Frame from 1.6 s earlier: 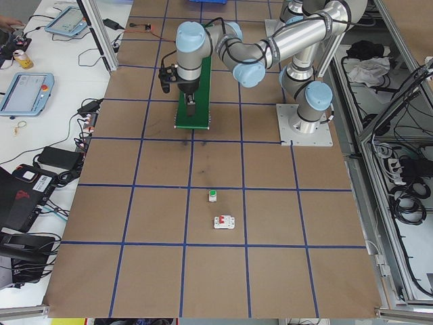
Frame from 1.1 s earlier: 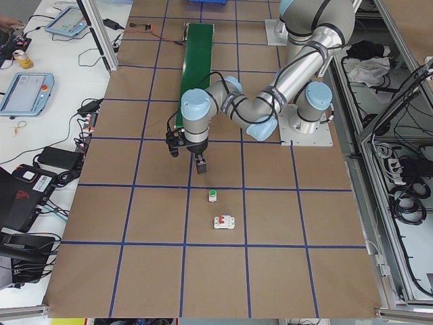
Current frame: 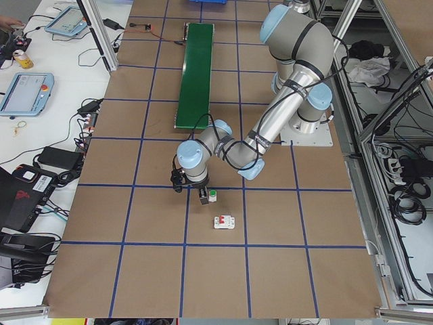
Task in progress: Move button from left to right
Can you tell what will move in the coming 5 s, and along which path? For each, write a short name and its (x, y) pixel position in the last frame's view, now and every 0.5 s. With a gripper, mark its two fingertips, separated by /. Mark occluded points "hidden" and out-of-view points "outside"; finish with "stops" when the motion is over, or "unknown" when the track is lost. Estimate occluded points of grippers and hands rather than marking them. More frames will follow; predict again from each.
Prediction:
green push button with white base: (212, 196) (212, 196) (212, 196) (212, 195) (203, 175) (187, 138) (181, 119) (184, 115) (187, 115) (190, 117) (191, 110)
robot gripper: (205, 204)/(204, 198) (208, 203)/(207, 198) (211, 202)/(210, 197) (212, 200)/(211, 196) (203, 180)/(202, 176) (187, 142)/(187, 138) (181, 123)/(181, 119) (184, 118)/(184, 115) (187, 118)/(187, 114) (190, 119)/(190, 115) (194, 106)/(193, 102)

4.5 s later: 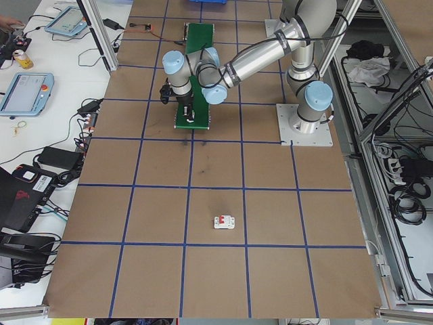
green push button with white base: (190, 117) (191, 110) (191, 103) (192, 96) (193, 89) (194, 82) (194, 76) (194, 70) (195, 64) (195, 59) hidden
robot gripper: (190, 120)/(189, 116) (194, 107)/(193, 102) (197, 94)/(197, 89) (199, 88)/(198, 83) (200, 84)/(200, 79) (201, 80)/(201, 75) (201, 81)/(201, 76) stops

